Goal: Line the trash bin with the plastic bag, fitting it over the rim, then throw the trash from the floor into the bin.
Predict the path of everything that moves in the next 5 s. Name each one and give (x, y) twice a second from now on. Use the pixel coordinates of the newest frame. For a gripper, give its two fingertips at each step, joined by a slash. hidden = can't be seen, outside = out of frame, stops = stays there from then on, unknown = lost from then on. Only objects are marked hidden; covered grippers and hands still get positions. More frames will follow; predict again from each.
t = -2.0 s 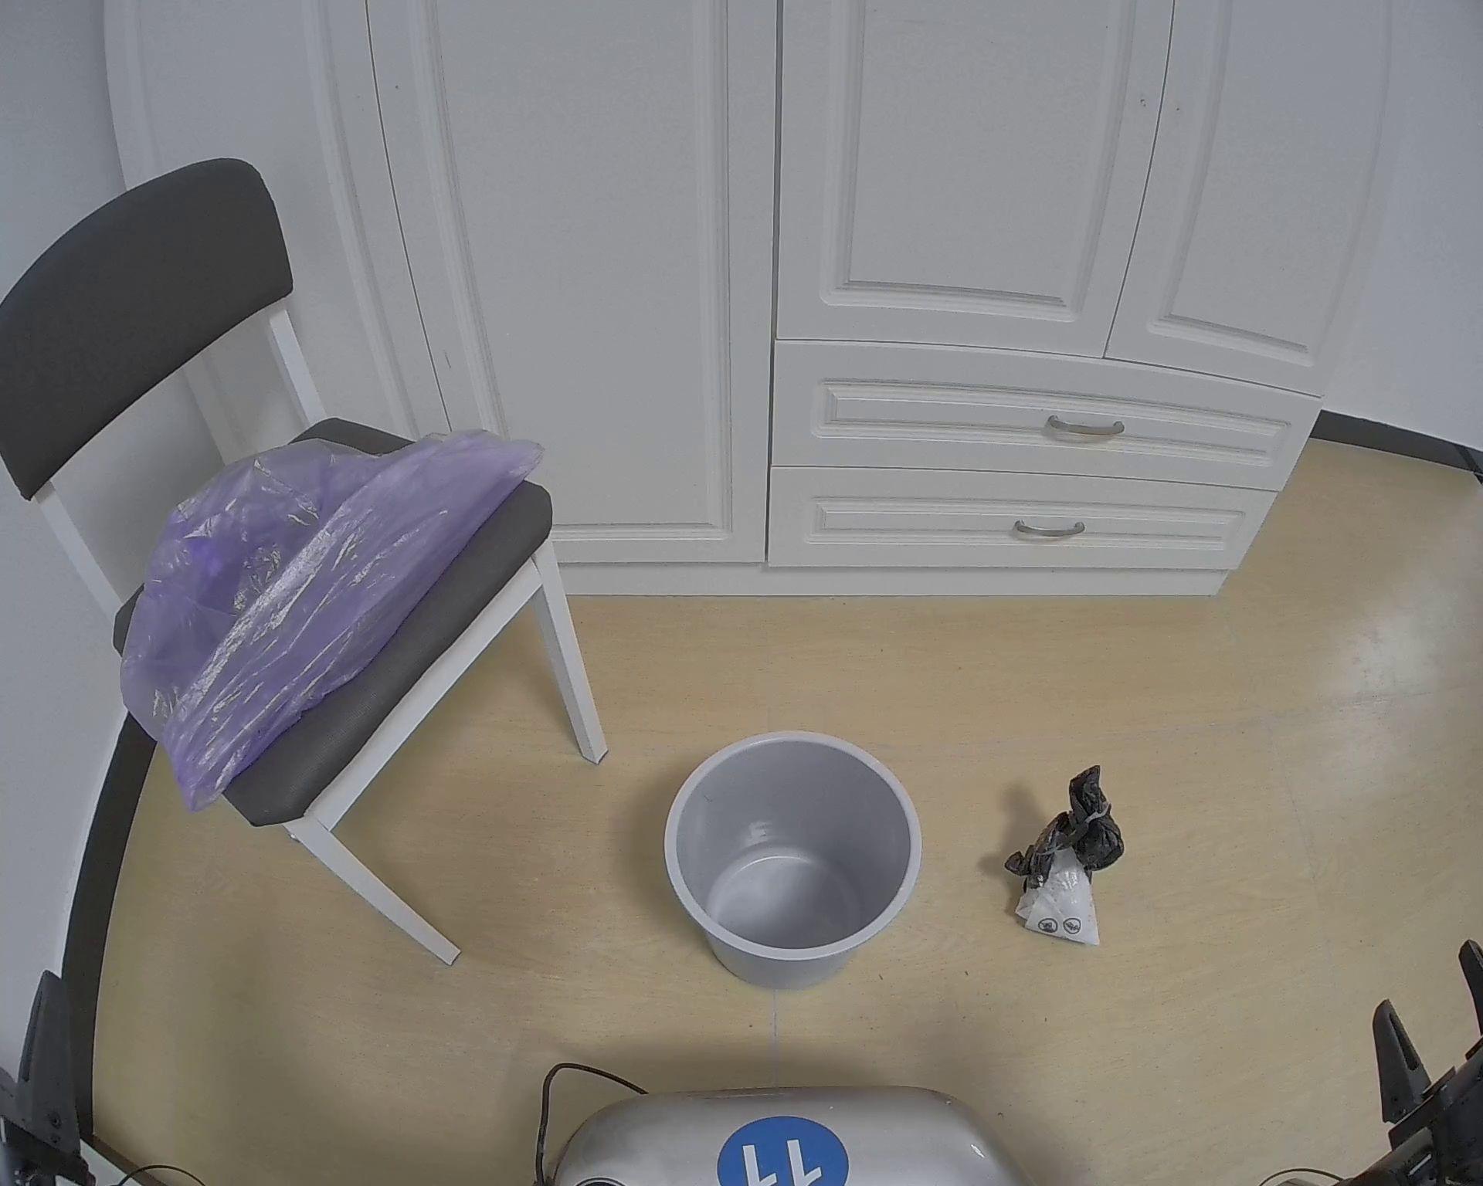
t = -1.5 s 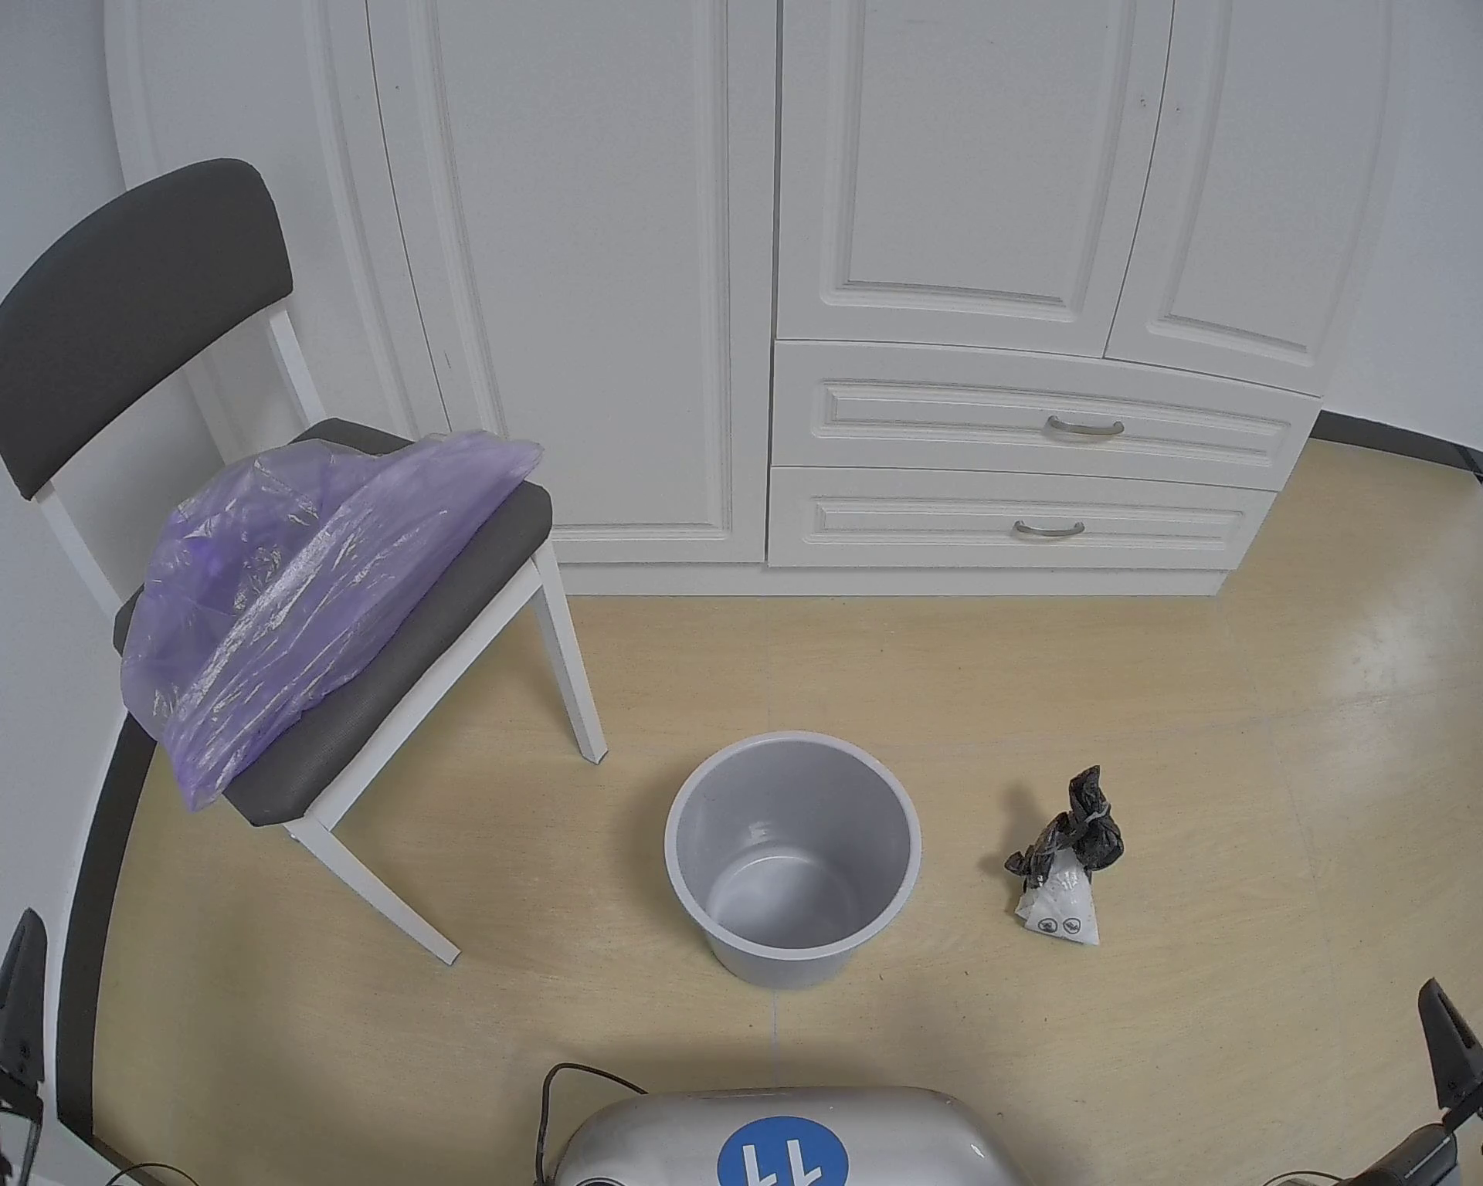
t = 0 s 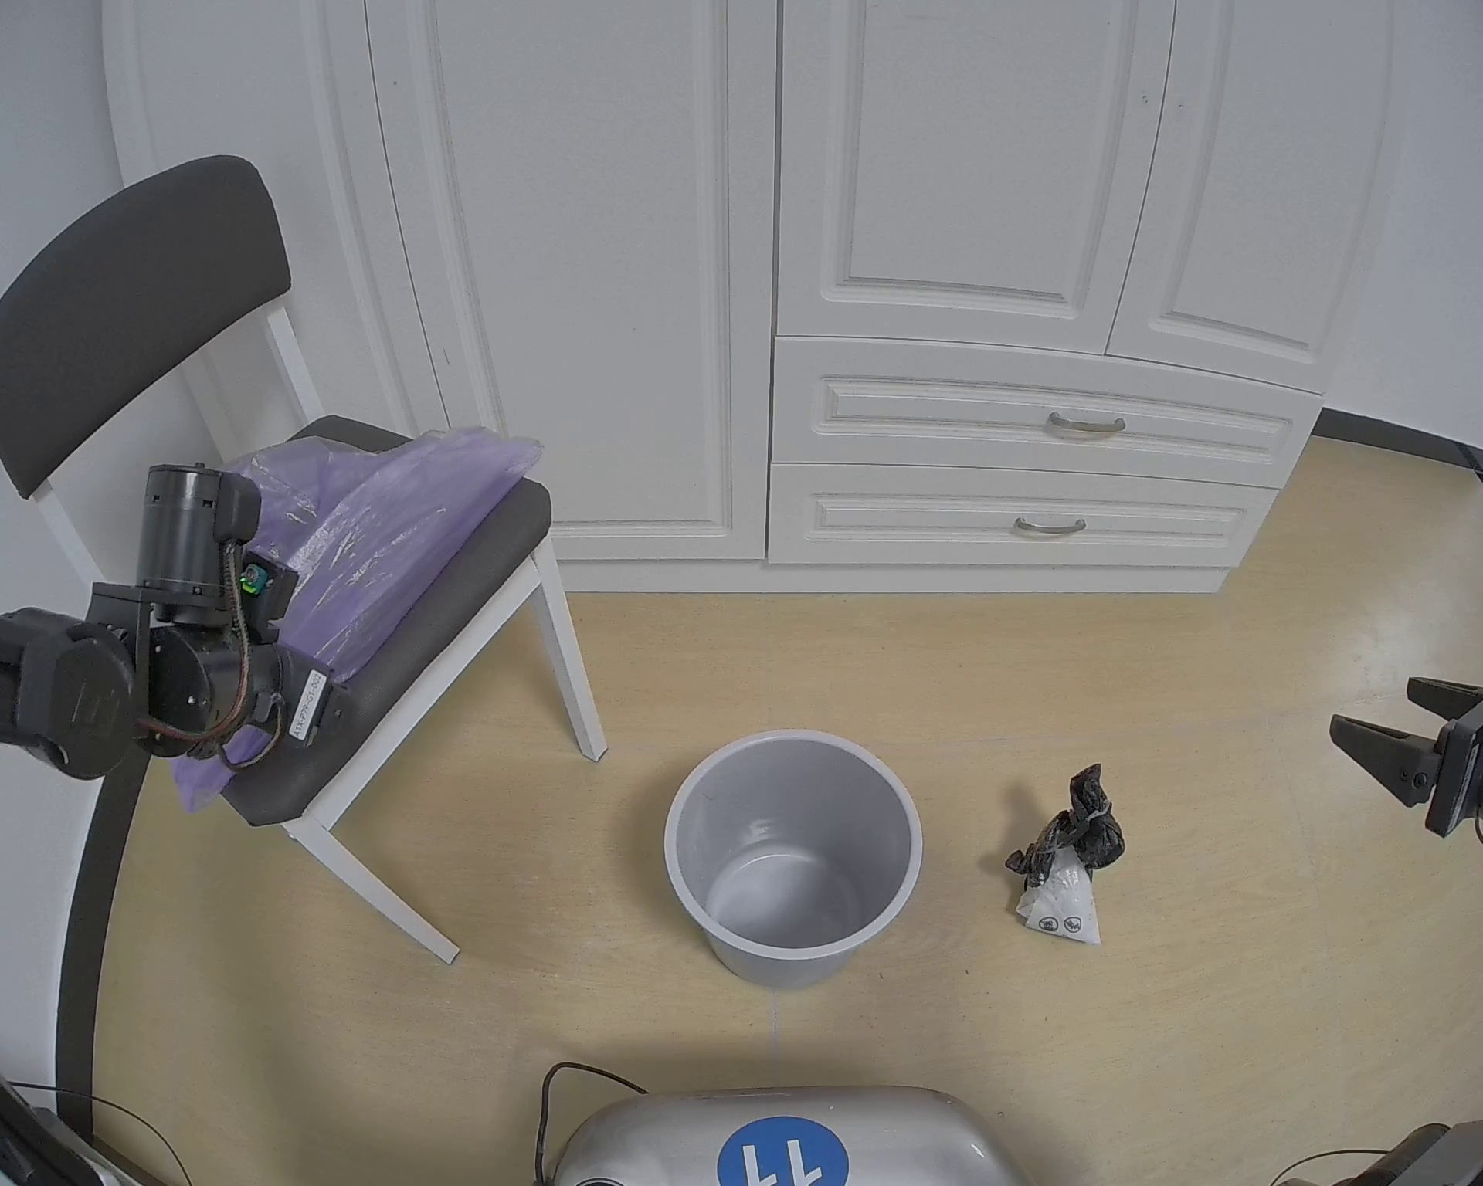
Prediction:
purple plastic bag: (313, 591) (308, 586) (307, 585) (309, 587) (311, 589) (316, 588) (324, 583) (332, 578) (336, 574) stops
robot's left gripper: (231, 631)/(340, 691) (219, 580)/(320, 644) (166, 535)/(270, 599) (190, 568)/(294, 637) (159, 664)/(257, 741) (162, 635)/(257, 704) (216, 610)/(315, 675) (243, 602)/(343, 666) (185, 563)/(284, 624) (165, 533)/(266, 592) (255, 536)/(356, 600)
robot's right gripper: (1335, 727)/(1408, 691) (1342, 708)/(1414, 674) (1353, 697)/(1423, 667) (1357, 699)/(1426, 667) (1352, 714)/(1422, 678) (1352, 714)/(1422, 678) (1355, 707)/(1424, 672) (1357, 702)/(1426, 669) (1360, 698)/(1428, 667) stops

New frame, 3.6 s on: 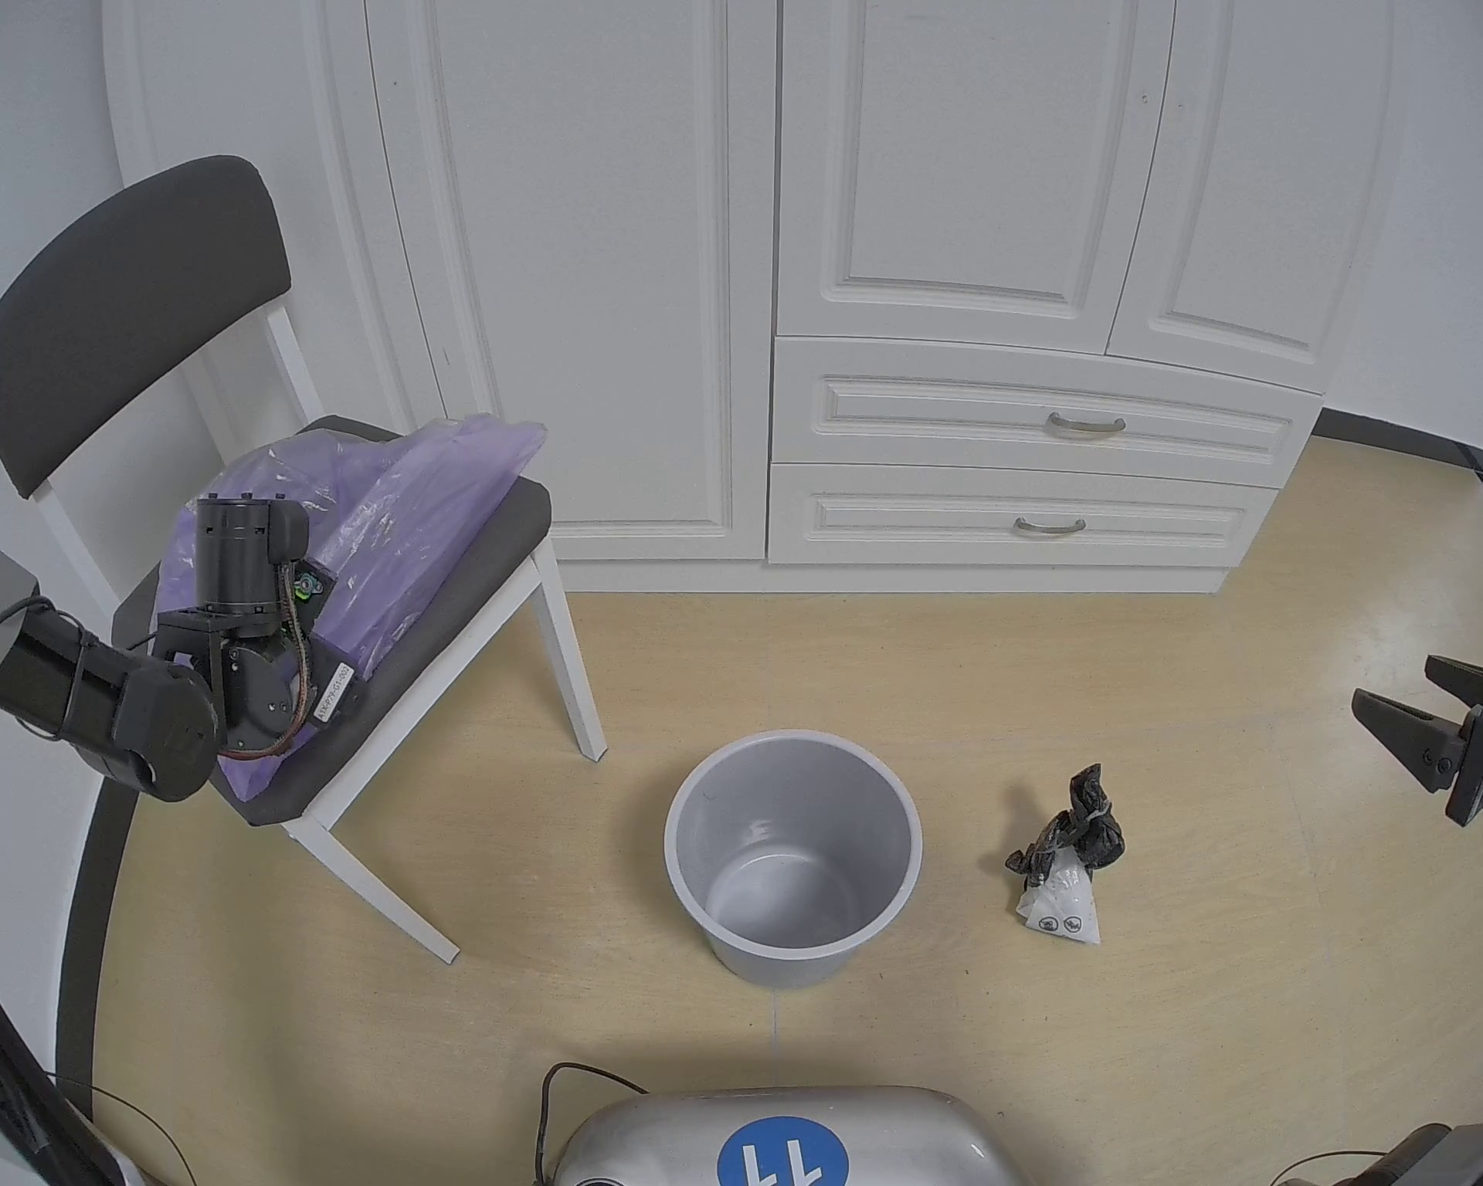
purple plastic bag: (334, 577) (337, 573) (340, 569) (343, 565) (343, 565) (342, 565) (340, 586) (348, 648) (373, 720) (396, 737) (382, 704)
robot's left gripper: (242, 599)/(341, 664) (171, 552)/(270, 611) (183, 528)/(284, 586) (259, 532)/(360, 595) (253, 533)/(351, 591) (280, 541)/(320, 565) (273, 550)/(278, 553) (189, 606)/(196, 606) (199, 565)/(206, 564) (212, 524)/(219, 524) (231, 440)/(237, 437)

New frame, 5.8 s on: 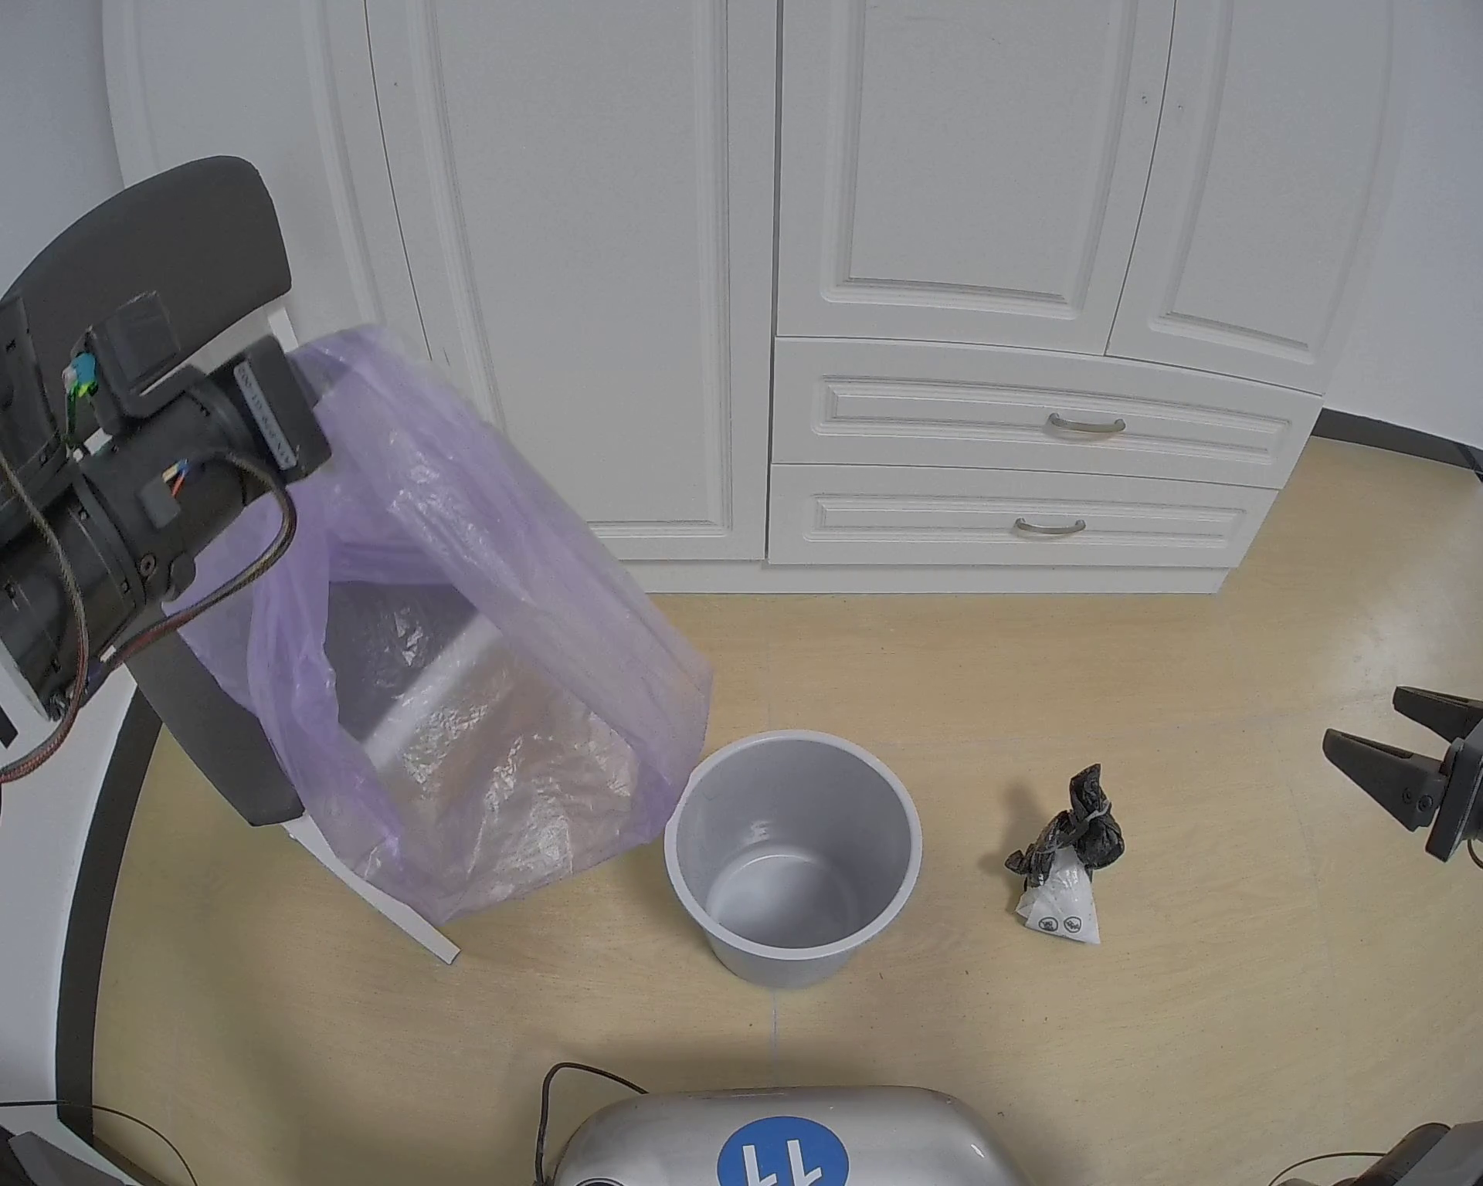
purple plastic bag: (445, 637) (540, 598) (560, 552) (557, 503) (540, 464) (487, 461) (507, 439) (561, 431) (579, 459) (660, 514) (862, 660)
robot's left gripper: (349, 343)/(356, 339) (412, 307)/(418, 302) (464, 200)/(471, 194) (424, 141)/(431, 134) (377, 107)/(383, 100) (368, 103)/(375, 95) (362, 101)/(369, 93) (402, 96)/(409, 88) (415, 102)/(422, 93) (483, 192)/(491, 186) (594, 545)/(601, 545)
robot's right gripper: (1329, 742)/(1394, 700) (1270, 800)/(1345, 748) (1136, 894)/(1225, 813) (867, 840)/(994, 784) (697, 865)/(837, 829) (652, 703)/(784, 722) (753, 572)/(868, 619) (744, 581)/(858, 626) (791, 594)/(840, 613) (917, 627)/(923, 628) (1099, 613)/(1104, 615)

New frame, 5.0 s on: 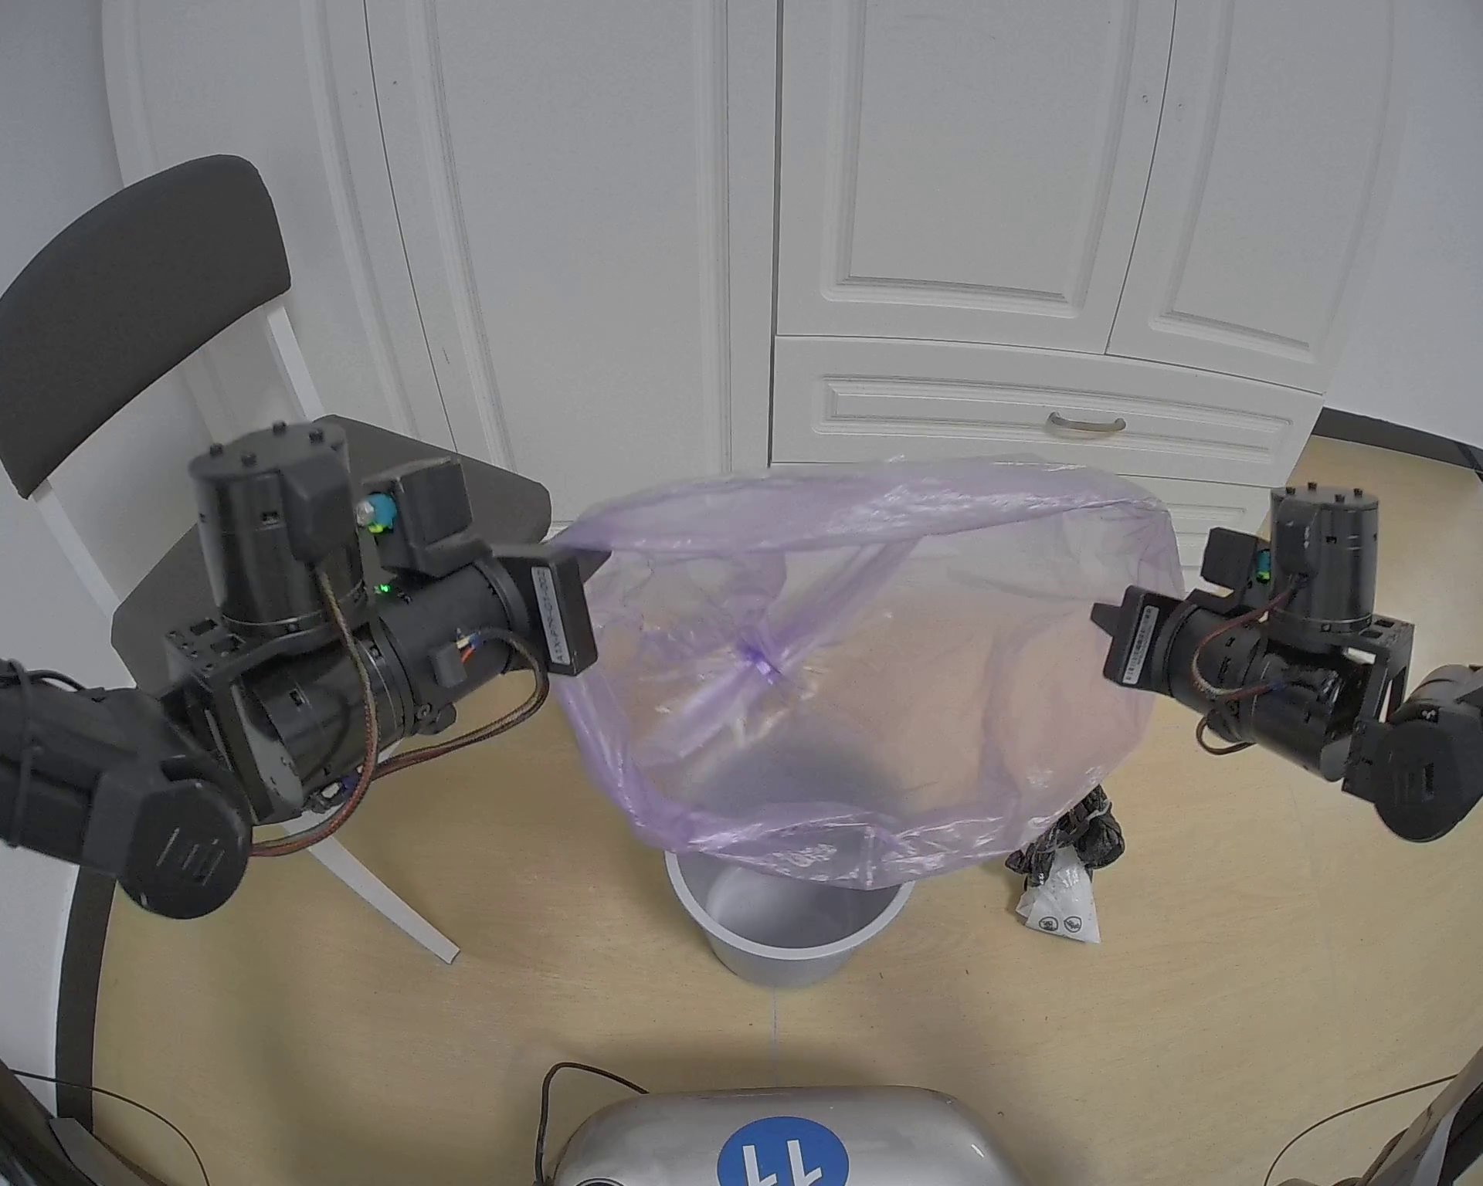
purple plastic bag: (862, 660) (857, 751) (848, 778) (851, 745) (857, 739) (852, 705) (834, 649) (837, 675) (839, 701) (841, 727) (818, 788)
robot's left gripper: (594, 545)/(601, 545) (584, 617)/(590, 618) (583, 634)/(589, 634) (625, 616)/(631, 616) (670, 626)/(677, 627) (565, 555)/(572, 555) (539, 519)/(546, 519) (541, 527)/(548, 527) (580, 556)/(586, 558) (635, 620)/(641, 622) (653, 654)/(659, 653)
robot's right gripper: (1099, 613)/(1104, 615) (1120, 712)/(1125, 711) (1129, 764)/(1134, 761) (1071, 722)/(1077, 719) (1057, 708)/(1063, 705) (1129, 657)/(1135, 654) (1141, 645)/(1146, 642) (1142, 645)/(1148, 642) (1109, 624)/(1114, 620) (1044, 663)/(1049, 660) (984, 745)/(989, 743)

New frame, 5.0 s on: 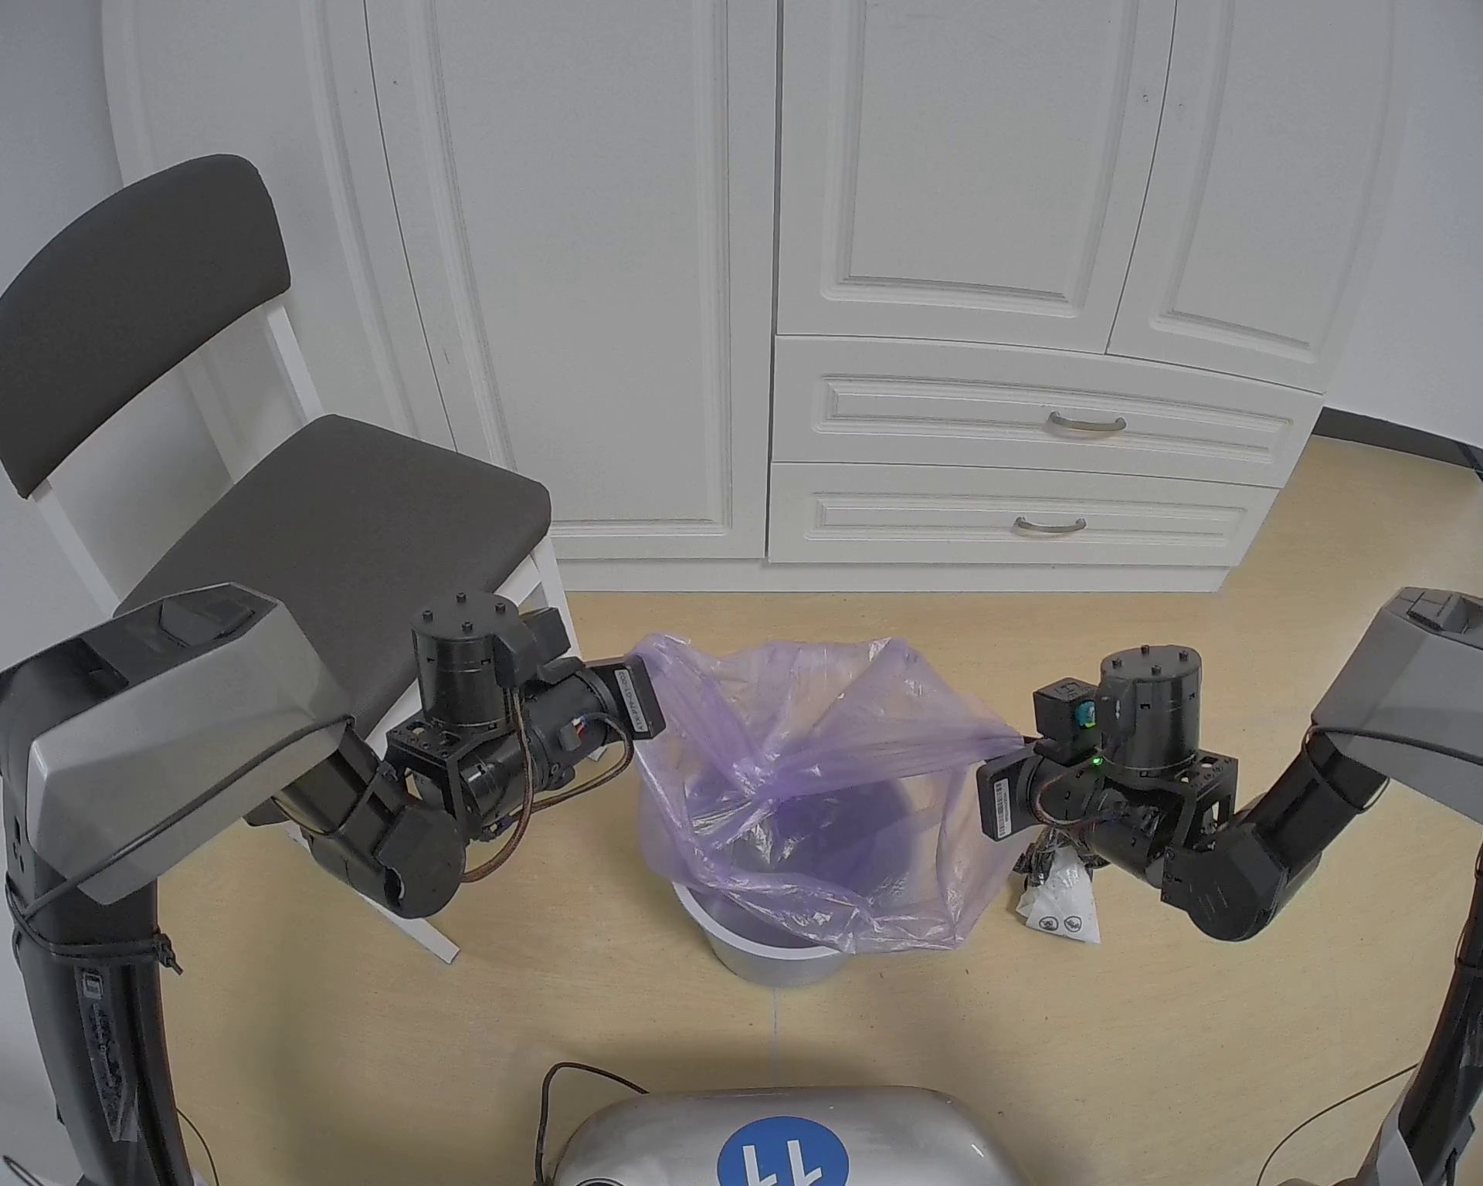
purple plastic bag: (818, 788) (808, 813) (777, 830) (783, 827) (802, 800) (816, 794) (832, 800) (820, 837) (799, 855) (777, 857) (778, 848)
robot's left gripper: (653, 654)/(659, 653) (661, 684)/(666, 683) (625, 695)/(631, 694) (638, 685)/(643, 683) (659, 665)/(664, 662) (706, 662)/(710, 659) (722, 708)/(726, 706) (680, 778)/(685, 777) (640, 773)/(645, 773) (622, 768)/(627, 768) (631, 760)/(636, 759)
robot's right gripper: (984, 745)/(989, 743) (960, 780)/(966, 779) (869, 822)/(875, 821) (899, 812)/(904, 811) (910, 725)/(915, 726) (941, 700)/(945, 701) (957, 687)/(961, 688) (957, 783)/(961, 783) (865, 877)/(869, 877) (836, 887)/(841, 888) (854, 827)/(858, 829)

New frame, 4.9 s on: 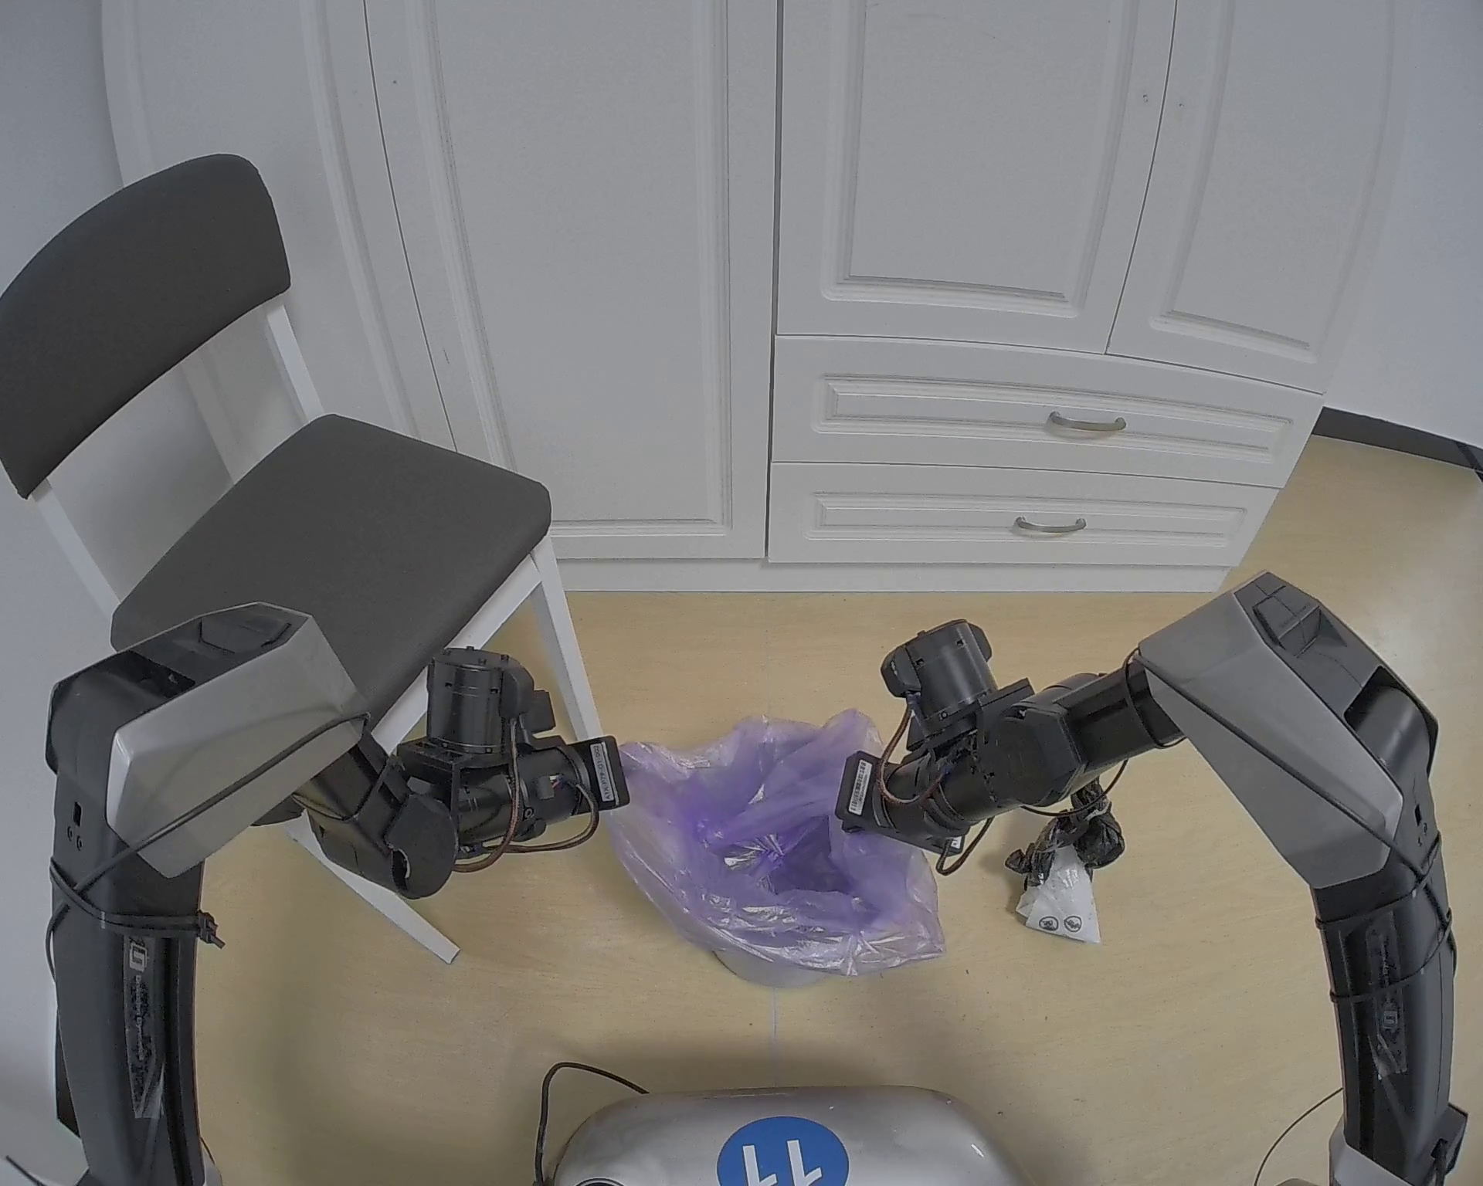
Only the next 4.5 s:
purple plastic bag: (779, 845) (776, 859) (763, 866) (775, 858) (794, 825) (814, 827) (810, 827) (795, 821) (807, 814) (811, 811)
robot's left gripper: (628, 763)/(633, 762) (618, 809)/(623, 808) (600, 807)/(605, 807) (617, 796)/(622, 794) (619, 747)/(624, 744) (642, 754)/(647, 753) (601, 780)/(606, 780) (593, 750)/(597, 751) (630, 724)/(634, 724) (632, 760)/(636, 760)
robot's right gripper: (849, 827)/(854, 829) (875, 884)/(880, 885) (863, 913)/(869, 913) (893, 836)/(897, 837) (924, 767)/(928, 769) (974, 768)/(979, 769) (985, 750)/(990, 749) (1001, 800)/(1006, 798) (1003, 757)/(1008, 756) (993, 729)/(998, 729)

